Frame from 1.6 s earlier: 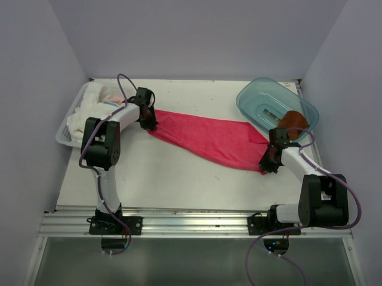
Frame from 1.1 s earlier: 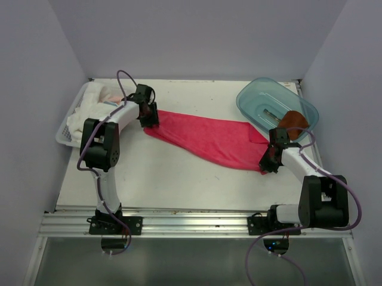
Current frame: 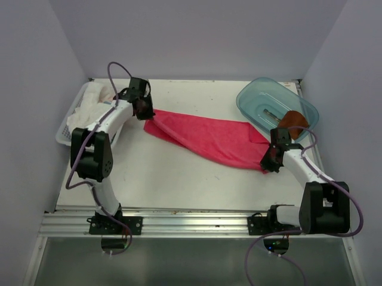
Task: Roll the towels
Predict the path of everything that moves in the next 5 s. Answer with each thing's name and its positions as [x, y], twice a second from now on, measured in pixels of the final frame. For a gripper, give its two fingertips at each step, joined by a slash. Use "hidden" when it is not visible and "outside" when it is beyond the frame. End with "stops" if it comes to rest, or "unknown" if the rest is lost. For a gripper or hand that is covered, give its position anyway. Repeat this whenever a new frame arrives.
red towel: [214, 139] [210, 142] [207, 145] [206, 147] [207, 147] [207, 147] [207, 147] [202, 134] [199, 133] [201, 146] [201, 146]
robot's left gripper: [153, 118]/[153, 118] [143, 139]/[144, 139] [139, 145]/[150, 143] [141, 162]/[147, 161] [139, 128]/[139, 128] [141, 130]/[141, 130] [141, 131]/[141, 131] [141, 109]/[141, 109] [129, 121]/[141, 117] [135, 131]/[147, 128] [134, 159]/[144, 156]
robot's right gripper: [263, 169]/[263, 169] [268, 168]/[268, 168] [266, 163]/[277, 169] [263, 166]/[273, 171] [262, 168]/[272, 173] [254, 184]/[262, 189] [252, 184]/[254, 186] [264, 150]/[264, 150] [274, 160]/[277, 161] [265, 159]/[271, 162] [263, 165]/[269, 168]

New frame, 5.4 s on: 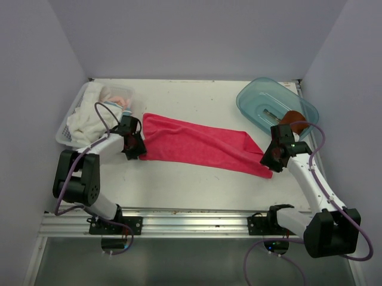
red towel: [201, 146] [200, 148] [200, 150] [199, 151] [199, 151] [197, 142] [199, 123] [210, 127] [207, 148] [202, 158] [201, 156]
robot's left gripper: [137, 157]/[145, 154] [139, 154]/[139, 154] [130, 146]/[130, 146] [130, 146]/[130, 146] [131, 147]/[131, 147] [131, 134]/[131, 134] [124, 79]/[124, 79] [112, 85]/[112, 85] [105, 108]/[105, 108] [138, 128]/[138, 128] [139, 118]/[139, 118]
robot's right gripper: [263, 165]/[269, 168] [263, 165]/[268, 168] [255, 179]/[260, 182] [252, 184]/[258, 189] [254, 189]/[258, 192] [260, 167]/[260, 167] [290, 115]/[290, 115] [316, 129]/[316, 129] [325, 147]/[325, 147] [282, 146]/[282, 146] [273, 136]/[273, 136]

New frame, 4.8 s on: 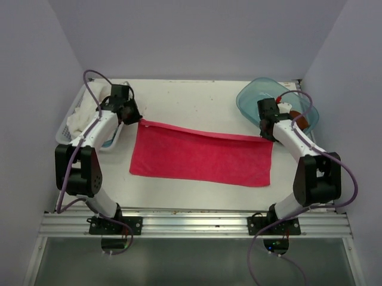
red towel: [202, 155] [200, 157] [199, 159] [199, 161] stops
robot's left gripper: [140, 120]/[140, 120] [136, 131]/[136, 131] [134, 145]/[134, 145] [131, 146]/[131, 146] [130, 158]/[130, 158] [129, 156]/[129, 156] [129, 162]/[129, 162] [125, 161]/[132, 158] [142, 149]/[148, 147] [141, 147]/[147, 145] [141, 144]/[147, 142]
robot's right gripper: [273, 138]/[273, 138] [272, 151]/[272, 151] [267, 176]/[267, 176] [269, 175]/[269, 175] [266, 182]/[266, 182] [266, 179]/[266, 179] [266, 180]/[266, 180] [264, 176]/[270, 180] [260, 162]/[260, 163] [259, 164]/[260, 164] [264, 158]/[269, 161]

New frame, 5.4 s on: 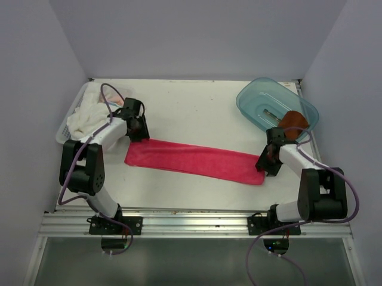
red towel: [195, 161] [207, 160] [219, 160] [214, 161] [206, 161] [203, 161] [201, 161] stops
robot's left gripper: [142, 141]/[148, 139] [146, 153]/[152, 151] [175, 158]/[181, 158] [167, 155]/[174, 155] [159, 164]/[162, 164] [163, 162]/[165, 162] [165, 162]/[166, 162] [165, 162]/[166, 162] [165, 162]/[166, 162] [161, 162]/[163, 162] [170, 154]/[172, 154]
robot's right gripper: [259, 170]/[266, 174] [268, 170]/[268, 170] [279, 144]/[279, 144] [245, 139]/[245, 139] [208, 143]/[208, 143] [187, 149]/[187, 149] [179, 151]/[179, 151] [176, 154]/[176, 154] [172, 157]/[172, 157] [170, 155]/[177, 153] [229, 144]/[229, 144]

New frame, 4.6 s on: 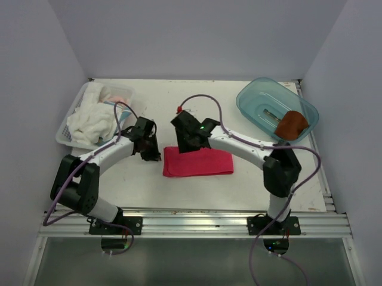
robot's left gripper: [158, 159]/[160, 159] [173, 158]/[175, 158] [169, 160]/[170, 160] [172, 144]/[174, 144] [169, 149]/[171, 149] [175, 146]/[177, 146] [174, 131]/[182, 132] [185, 166]/[189, 166] [186, 187]/[189, 188] [195, 178]/[197, 178] [192, 185]/[193, 185]
robot's right gripper: [183, 150]/[189, 149] [229, 146]/[229, 146] [231, 152]/[231, 152] [230, 167]/[230, 167] [226, 162]/[226, 162] [228, 173]/[228, 173] [223, 169]/[223, 169] [215, 173]/[215, 173] [212, 172]/[212, 172] [213, 184]/[213, 184] [213, 175]/[213, 175]

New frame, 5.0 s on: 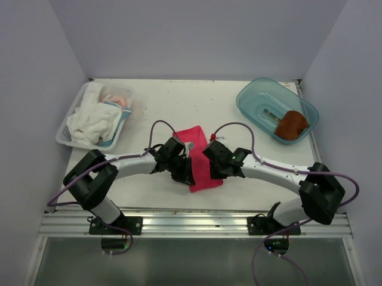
red towel: [197, 159] [198, 160] [203, 163] stops
robot's left gripper: [193, 184]/[195, 184] [190, 185]/[191, 185] [178, 169]/[180, 170] [171, 157]/[174, 157] [173, 183]/[179, 184] [174, 185]/[181, 186] [179, 187]/[182, 187] [183, 189]/[183, 189] [182, 190]/[186, 190] [183, 191]/[183, 191] [186, 185]/[186, 185]
robot's right gripper: [214, 176]/[214, 176] [217, 180]/[217, 180] [209, 189]/[209, 189] [202, 182]/[207, 179] [209, 193]/[217, 192] [203, 196]/[211, 195] [205, 197]/[213, 196] [208, 197]/[213, 197] [207, 196]/[212, 196] [212, 196]/[212, 196] [216, 192]/[216, 192]

